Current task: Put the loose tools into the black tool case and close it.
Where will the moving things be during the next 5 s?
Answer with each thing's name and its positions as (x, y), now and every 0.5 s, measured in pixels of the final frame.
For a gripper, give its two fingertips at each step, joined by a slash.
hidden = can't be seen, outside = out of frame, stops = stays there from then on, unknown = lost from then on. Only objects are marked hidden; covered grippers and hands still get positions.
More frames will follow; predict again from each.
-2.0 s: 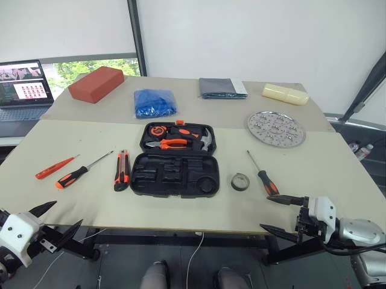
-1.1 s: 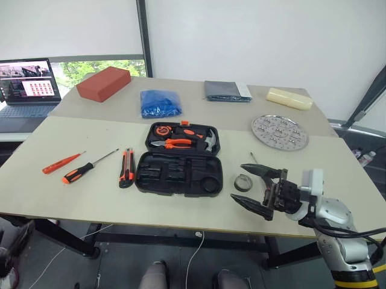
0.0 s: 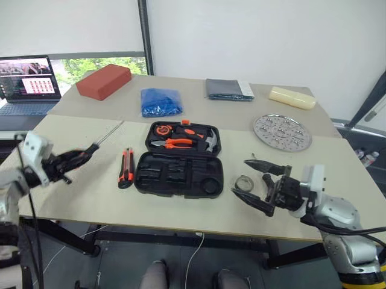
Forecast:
black and orange screwdriver: (88, 153) (164, 154) (166, 160) (166, 161) (166, 162) (165, 163) (161, 163) (161, 163) (160, 164) (157, 164) (162, 162)
black and orange screwdriver: (270, 182) (268, 181) (267, 181) (268, 182) (268, 182) (267, 182) (262, 178) (258, 170) (255, 162) (212, 157) (188, 167)
orange voltage tester pen: (62, 164) (58, 166) (59, 166) (60, 165) (62, 165) (59, 168) (57, 171) (55, 172) (53, 172) (48, 175) (54, 170)
orange and black utility knife: (127, 169) (124, 170) (124, 170) (126, 170) (127, 170) (124, 173) (122, 173) (121, 174) (120, 175) (117, 176) (121, 173)
roll of black tape: (244, 184) (242, 184) (242, 183) (243, 184) (243, 184) (242, 184) (237, 181) (237, 182) (238, 183) (235, 182) (240, 183)
black tool case: (181, 160) (179, 161) (179, 161) (180, 161) (180, 161) (178, 162) (175, 162) (174, 162) (173, 162) (171, 163) (176, 162)
left gripper: (85, 151)/(90, 155) (158, 152)/(158, 156) (164, 157)/(164, 161) (173, 154)/(176, 160) (180, 156)/(182, 159) (153, 142)/(161, 159) (135, 187)/(144, 216) (137, 181)/(148, 209) (139, 175)/(152, 201) (129, 175)/(145, 196) (121, 181)/(140, 201)
right gripper: (244, 161)/(231, 188) (256, 158)/(242, 184) (263, 166)/(247, 191) (265, 170)/(249, 194) (264, 172)/(247, 195) (295, 181)/(272, 196) (315, 204)/(290, 211) (291, 185)/(275, 193) (268, 166)/(259, 174) (217, 153)/(213, 162) (194, 162)/(193, 170)

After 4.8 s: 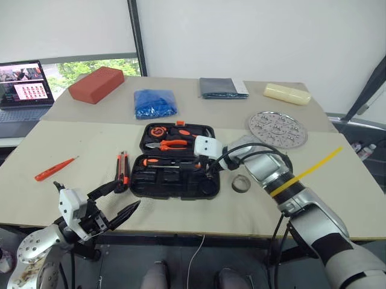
orange voltage tester pen: (54, 170) (53, 170) (51, 171) (50, 173) (47, 175) (46, 175) (49, 173) (49, 171) (52, 170) (90, 162) (137, 164)
left gripper: (121, 180)/(141, 200) (120, 181)/(140, 201) (117, 181)/(137, 201) (114, 181)/(135, 201) (102, 184)/(124, 200) (33, 223)/(53, 226) (5, 201)/(30, 197) (35, 172)/(51, 169) (52, 172)/(59, 172) (87, 162)/(92, 168) (131, 162)/(134, 169)
right gripper: (194, 162)/(193, 170) (194, 162)/(193, 170) (190, 152)/(189, 160) (182, 157)/(181, 162) (177, 162)/(177, 166) (214, 159)/(208, 176) (229, 155)/(219, 179) (232, 150)/(220, 176) (238, 151)/(225, 177) (239, 153)/(229, 179) (241, 157)/(231, 183)

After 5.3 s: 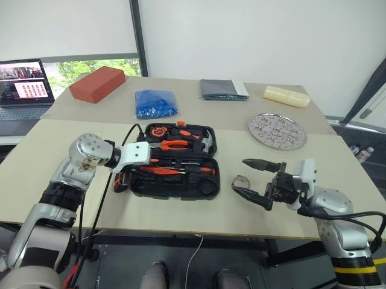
orange and black utility knife: (122, 172) (121, 173) (121, 172) (121, 172) (122, 173) (120, 174) (126, 172) (120, 175) (124, 170) (126, 165) (164, 177)
left gripper: (151, 168)/(153, 175) (149, 168)/(153, 177) (153, 165)/(155, 178) (160, 169)/(161, 172) (149, 166)/(153, 172) (100, 169)/(117, 179) (51, 207)/(76, 203) (117, 184)/(126, 181) (122, 175)/(130, 174) (119, 166)/(127, 172) (151, 171)/(154, 187)
right gripper: (242, 161)/(232, 187) (245, 160)/(231, 185) (245, 162)/(232, 186) (244, 165)/(232, 188) (244, 167)/(232, 192) (242, 166)/(231, 191) (244, 166)/(235, 191) (239, 159)/(230, 186) (240, 159)/(230, 186) (243, 163)/(233, 190) (251, 169)/(244, 197)

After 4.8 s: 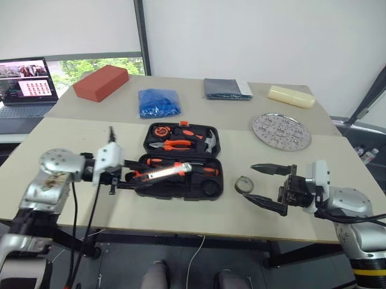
orange and black utility knife: (162, 173) (167, 181) (166, 186) (166, 187) (169, 186) (167, 188) stops
roll of black tape: (244, 185) (242, 184) (240, 184) (241, 184) (243, 184) (240, 185) (239, 185) (240, 185) (240, 185) (211, 178) (204, 183)
left gripper: (151, 167)/(153, 185) (152, 178)/(155, 189) (149, 182)/(152, 193) (163, 162)/(162, 180) (174, 176)/(174, 182) (170, 183)/(171, 186) (150, 182)/(157, 205) (149, 185)/(158, 213) (151, 184)/(161, 213) (150, 185)/(160, 213) (137, 175)/(145, 195)
right gripper: (250, 167)/(242, 194) (253, 171)/(245, 200) (253, 170)/(246, 199) (253, 172)/(245, 199) (253, 175)/(244, 201) (253, 177)/(243, 202) (282, 198)/(269, 220) (254, 183)/(247, 207) (241, 180)/(235, 194) (211, 178)/(207, 187) (211, 175)/(207, 181)

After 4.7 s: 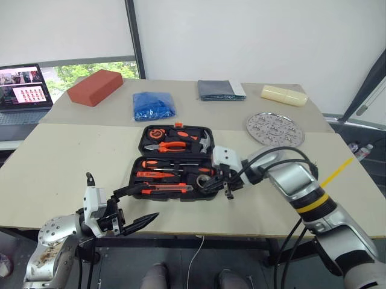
black and orange screwdriver: (161, 164) (160, 164) (160, 164) (163, 167) (176, 175) (175, 174) (174, 173) (174, 171) (172, 174) hidden hidden
black and orange screwdriver: (191, 171) (191, 171) (191, 170) (194, 174) (206, 183) (206, 183) (206, 181) (205, 178) (204, 180) hidden hidden
orange voltage tester pen: (156, 175) (155, 175) (154, 175) (157, 179) (168, 186) (169, 186) (168, 185) (168, 183) (167, 186) hidden hidden
orange and black utility knife: (165, 188) (164, 188) (163, 188) (166, 193) (177, 202) (178, 202) (177, 201) (177, 197) (178, 200) (179, 202) hidden
roll of black tape: (204, 182) (204, 185) (204, 187) (208, 192) (221, 204) (222, 203) (222, 201) (222, 197) (223, 197) (224, 198) hidden
black tool case: (175, 163) (174, 163) (174, 163) (177, 167) (189, 175) (189, 174) (188, 173) (189, 171) (188, 171) (190, 185) (190, 187)
left gripper: (149, 185)/(159, 213) (129, 168)/(135, 183) (109, 151)/(111, 154) (138, 157)/(139, 159) (153, 162)/(154, 165) (138, 158)/(142, 163) (155, 148)/(156, 152) (156, 148)/(157, 152) (146, 153)/(148, 157) (130, 166)/(137, 174) (144, 162)/(148, 166)
right gripper: (205, 183)/(201, 191) (215, 169)/(211, 175) (224, 155)/(222, 160) (216, 161)/(215, 164) (226, 169)/(225, 173) (237, 163)/(234, 168) (224, 151)/(223, 156) (223, 152)/(222, 157) (229, 153)/(227, 157) (239, 172)/(238, 180) (230, 201)/(229, 206)

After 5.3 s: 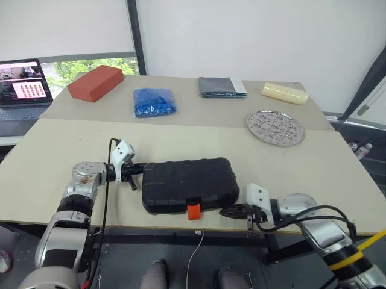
black tool case: (190, 186) (183, 175) (182, 174) (181, 176) (180, 176) (181, 176) (177, 175) (170, 174) (166, 174) stops
left gripper: (149, 164)/(150, 168) (141, 148)/(143, 151) (176, 160)/(177, 162) (185, 166)/(186, 168) (185, 167)/(186, 169) (186, 167)/(187, 170) (183, 168)/(184, 170) (182, 169)/(183, 171) (172, 170)/(175, 177) (155, 171)/(161, 185) (116, 176)/(131, 196)
right gripper: (221, 210)/(219, 213) (216, 183)/(214, 186) (210, 187)/(210, 190) (201, 192)/(200, 195) (199, 191)/(198, 193) (200, 191)/(198, 194) (196, 190)/(195, 192) (191, 186)/(189, 189) (196, 183)/(194, 189) (209, 179)/(207, 192) (229, 169)/(224, 193)

